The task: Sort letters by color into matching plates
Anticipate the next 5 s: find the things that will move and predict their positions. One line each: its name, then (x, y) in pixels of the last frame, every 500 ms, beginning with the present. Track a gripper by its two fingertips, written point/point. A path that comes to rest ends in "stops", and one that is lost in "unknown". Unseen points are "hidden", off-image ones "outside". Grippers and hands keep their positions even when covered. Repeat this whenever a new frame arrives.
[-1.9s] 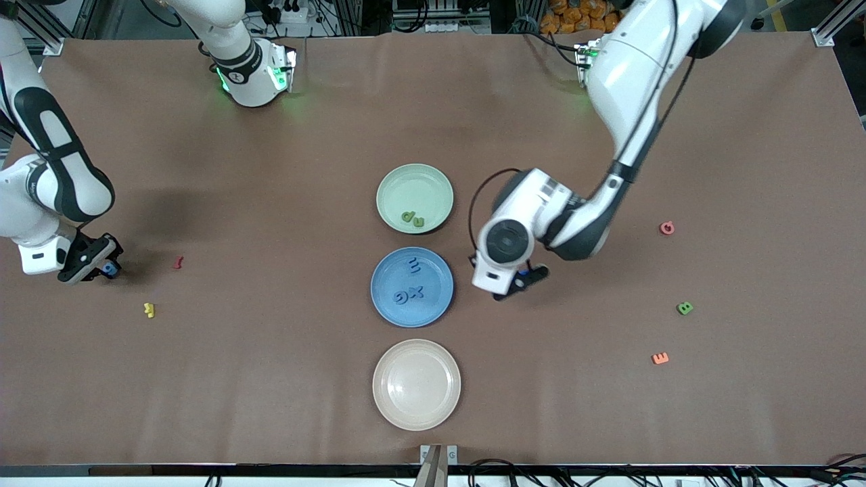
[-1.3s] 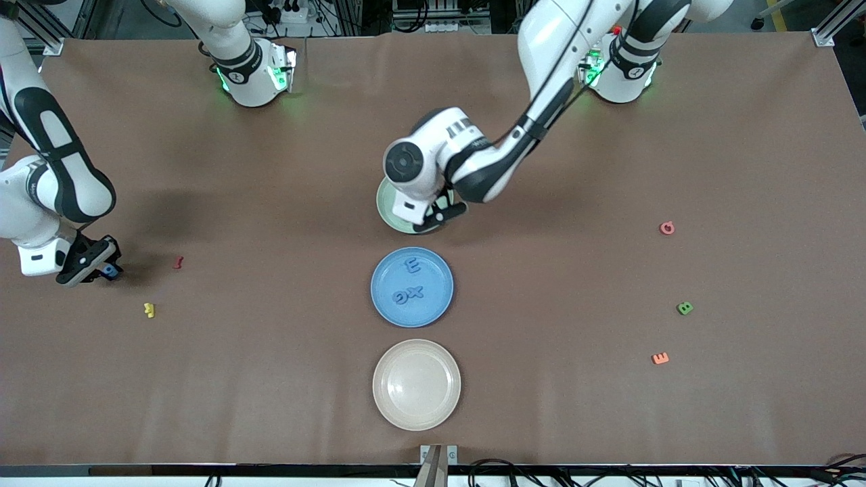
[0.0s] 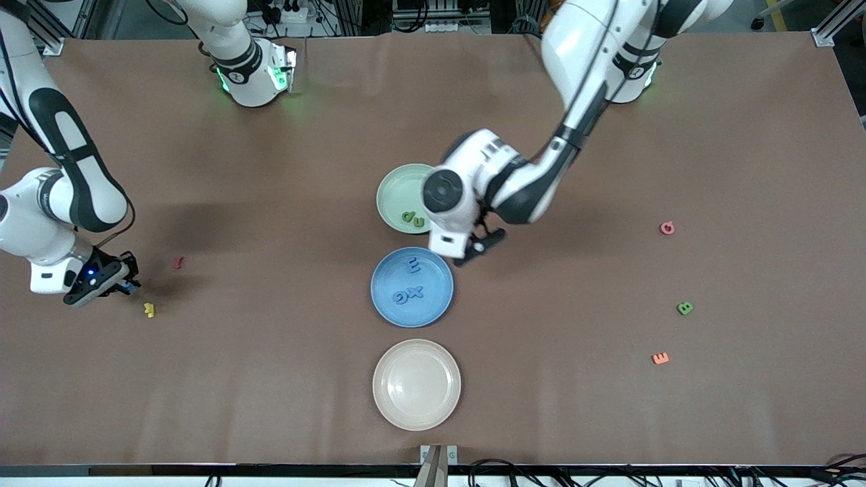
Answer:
blue letter G: (129, 288) hidden hidden hidden hidden hidden hidden (395, 277) stops
robot's left gripper: (449, 236)/(479, 216) (554, 293)/(586, 271) (584, 295)/(616, 273) (589, 275)/(620, 254) (659, 301)/(683, 274) (661, 313)/(684, 288) (682, 315)/(707, 292) (681, 323)/(705, 300) stops
robot's right gripper: (128, 291)/(137, 284) (173, 304)/(182, 298) (235, 305)/(244, 302) (295, 295)/(304, 293) (357, 287)/(366, 286) (401, 284)/(410, 282) (373, 293)/(402, 289) (310, 305)/(346, 297) (228, 321)/(266, 311) (140, 318)/(181, 310) (91, 281)/(133, 274)

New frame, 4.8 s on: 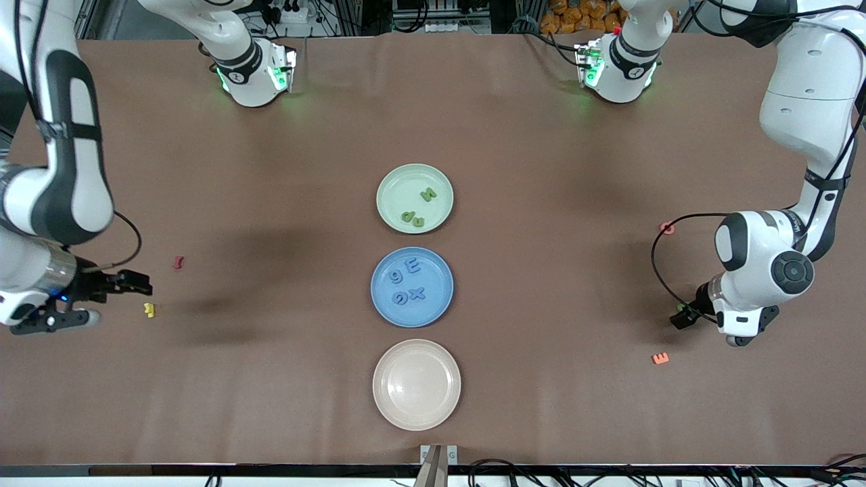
robot's left gripper: (675, 321)/(699, 298) (675, 320)/(698, 297) (679, 316)/(691, 304) (680, 315)/(690, 305) (679, 317)/(688, 308) (669, 320)/(678, 312) (615, 317)/(623, 308) (536, 294)/(545, 284) (481, 263)/(490, 253) (441, 223)/(449, 213) (415, 195)/(424, 187)
robot's right gripper: (107, 298)/(149, 292) (53, 243)/(98, 236) (12, 188)/(60, 185) (39, 194)/(89, 197) (45, 201)/(96, 204) stops

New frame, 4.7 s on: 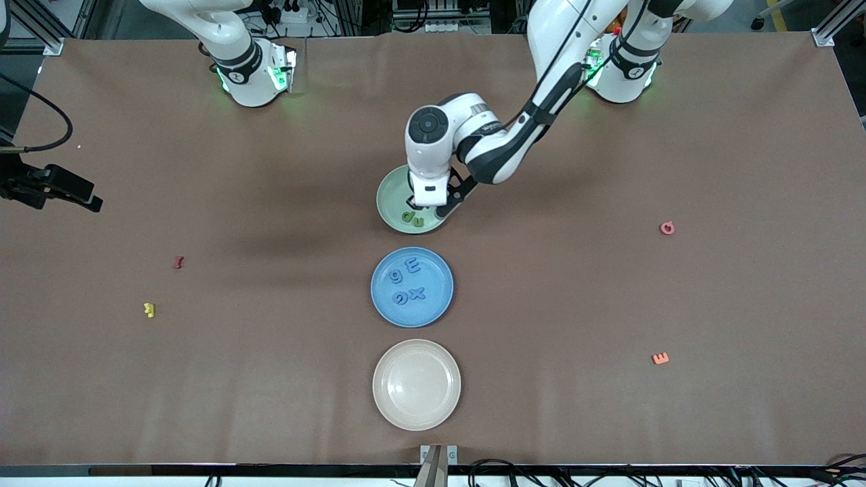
robot's left gripper: (426, 206)/(435, 197) (408, 192)/(417, 183) (401, 196)/(418, 181) (436, 254)/(460, 229) (527, 325)/(551, 295) (585, 344)/(609, 314) (614, 337)/(640, 307) (624, 309)/(657, 286) (646, 270)/(682, 253) (664, 246)/(701, 230) (670, 237)/(709, 222)

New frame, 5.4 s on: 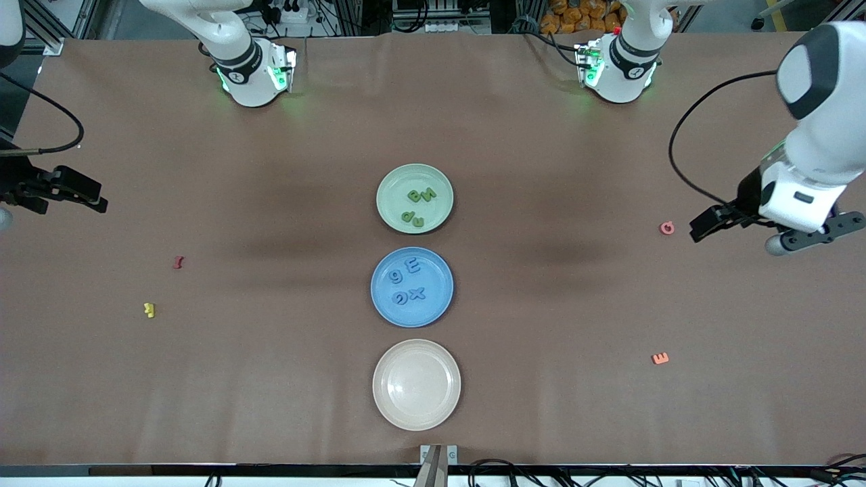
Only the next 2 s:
robot's left gripper: (695, 239)/(738, 224) (717, 213)/(768, 205) (735, 182)/(794, 182) (739, 174)/(799, 176) (739, 174)/(799, 176)

